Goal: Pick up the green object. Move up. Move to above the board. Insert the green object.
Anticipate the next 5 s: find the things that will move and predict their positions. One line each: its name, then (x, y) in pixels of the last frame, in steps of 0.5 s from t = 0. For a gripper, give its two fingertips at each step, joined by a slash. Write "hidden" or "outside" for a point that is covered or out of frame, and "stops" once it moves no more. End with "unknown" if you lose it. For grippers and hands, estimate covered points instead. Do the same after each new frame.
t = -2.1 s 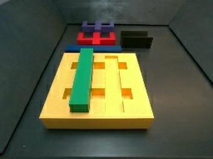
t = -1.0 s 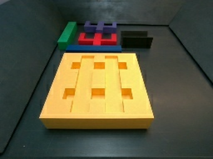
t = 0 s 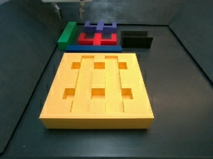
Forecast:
robot gripper: (61, 19)/(82, 20) (62, 25)/(82, 26) (62, 29)/(82, 29) (63, 31)/(83, 31) (60, 32)/(80, 32) (61, 33)/(81, 34) (60, 34)/(79, 35) (61, 35)/(77, 36) (62, 35)/(75, 36) (62, 35)/(73, 36) (63, 34)/(73, 35)

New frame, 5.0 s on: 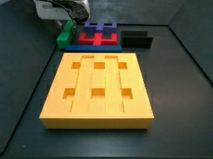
green bar: (68, 33) (67, 24) hidden hidden hidden hidden hidden (81, 16) (82, 37) (83, 57) (83, 65)
robot gripper: (63, 34)/(73, 35) (62, 24)/(73, 26) outside outside outside outside outside (70, 16)/(93, 17) (72, 37)/(94, 37) (74, 57)/(94, 56) (74, 66)/(93, 65)

